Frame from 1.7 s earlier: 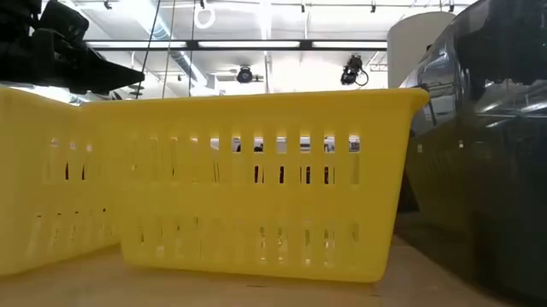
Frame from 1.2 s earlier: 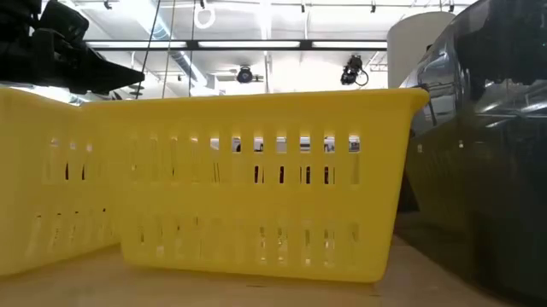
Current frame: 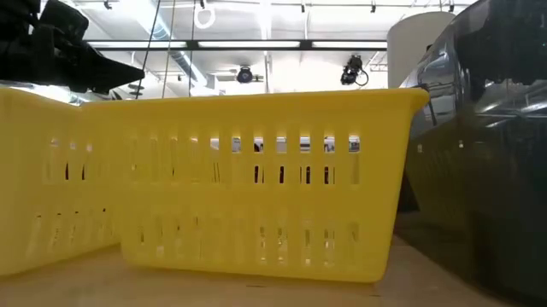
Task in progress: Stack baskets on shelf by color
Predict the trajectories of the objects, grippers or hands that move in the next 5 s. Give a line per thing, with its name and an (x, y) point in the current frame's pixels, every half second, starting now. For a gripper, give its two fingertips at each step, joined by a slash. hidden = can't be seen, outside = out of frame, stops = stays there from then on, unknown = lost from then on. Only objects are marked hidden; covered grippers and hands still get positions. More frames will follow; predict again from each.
robot's left gripper: (145, 75)/(144, 74) (114, 58)/(113, 56) (46, 41)/(46, 41) (40, 54)/(40, 53) outside outside outside outside outside outside outside

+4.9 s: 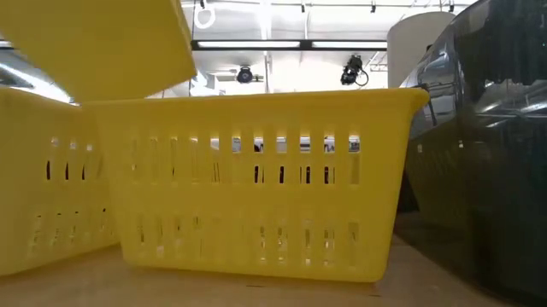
yellow slotted basket: (256, 183) (260, 183) (262, 183) (262, 183) (262, 183) (262, 183) (262, 183) (262, 183) (265, 183) (281, 182) (298, 182)
yellow slotted basket: (43, 179) (56, 181) (53, 181) (58, 181) (63, 181) (68, 181) stops
yellow slotted basket: (90, 30) (64, 55) (51, 77) (57, 105) (63, 134) (68, 162) stops
robot's left gripper: outside outside outside outside (125, 33)/outside (245, 30)/outside (252, 111)/(257, 102) (273, 125)/(271, 118) (282, 160)/(282, 160) (277, 168)/(278, 167) (268, 192)/(268, 193)

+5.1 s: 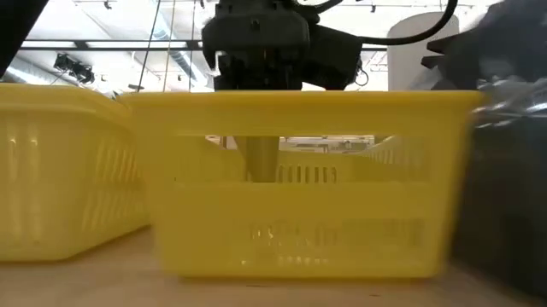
yellow slotted basket: (301, 182) (251, 87) (185, 20) (97, 38) (89, 77) (82, 116) (77, 136) (74, 141) (73, 143) (73, 143) (68, 142)
robot's left gripper: (266, 192)/(266, 192) (241, 144)/(241, 143) (180, 64)/(180, 64) (104, 57)/(104, 57) (116, 64)/(116, 64) (119, 62)/(113, 57) (126, 69)/(113, 58) (146, 39)/(139, 4) outside outside outside

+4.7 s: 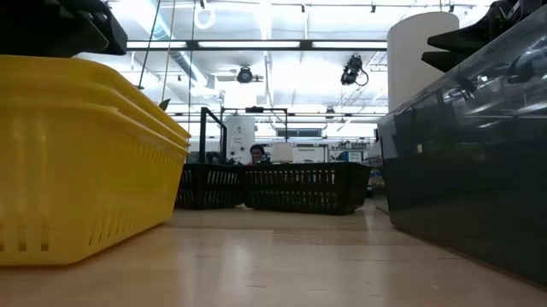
yellow slotted basket: (73, 143) (65, 141) (185, 52) (245, 71) (281, 122) (300, 143) (305, 150) (306, 155) stops
yellow slotted basket: (73, 182) (65, 178) (187, 82) (246, 91) (282, 132) (300, 149) (305, 156) (306, 161) stops
yellow slotted basket: (73, 162) (65, 159) (186, 67) (246, 81) (281, 127) (300, 145) (305, 153) (306, 158) stops
robot's left gripper: outside outside outside (277, 84)/(277, 83) (301, 128)/(301, 128) (298, 141)/(299, 142) (302, 137)/(306, 141) (301, 70)/(304, 64) (241, 77)/(241, 72) (182, 120)/(180, 119) (140, 125)/(139, 125)

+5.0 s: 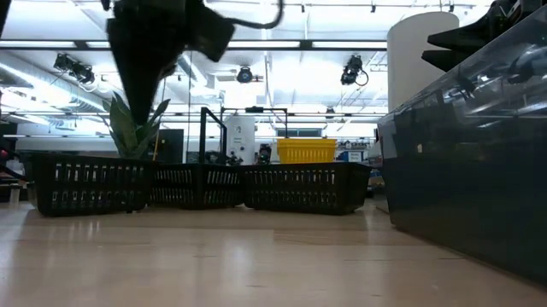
black slotted basket: (90, 183) (90, 183) (90, 183) (90, 183) (90, 175) (96, 130) (155, 90) (187, 124) (179, 136) (185, 168) (184, 180)
robot's left gripper: (140, 125)/(139, 125) (122, 146)/(129, 145) (119, 151)/(128, 151) (91, 204)/(98, 207) (94, 205)/(99, 206) (98, 118)/(99, 118) (178, 91)/(178, 91) (215, 126)/(215, 126) (208, 138)/(208, 137) (204, 140)/(212, 138) (244, 137)/(259, 131)

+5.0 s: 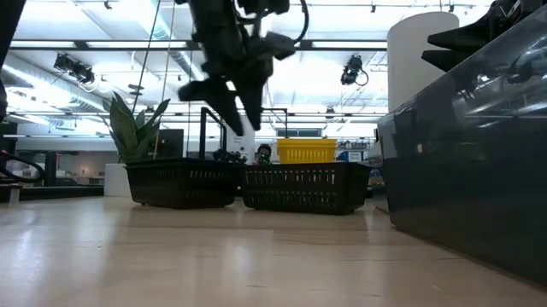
black slotted basket: (305, 188) (304, 188) (302, 188) (300, 181) (295, 148) (287, 121) (263, 112) (218, 92) (189, 122) (187, 144) (183, 162)
robot's left gripper: (244, 137)/(259, 131) (263, 167)/(276, 163) (259, 184)/(270, 182) (266, 185)/(267, 184) (276, 163)/(277, 163) (259, 118)/(259, 118) (243, 109)/(243, 109) (202, 71)/(203, 71) (181, 105)/(181, 106) (171, 129)/(172, 129) (160, 135)/(169, 136)

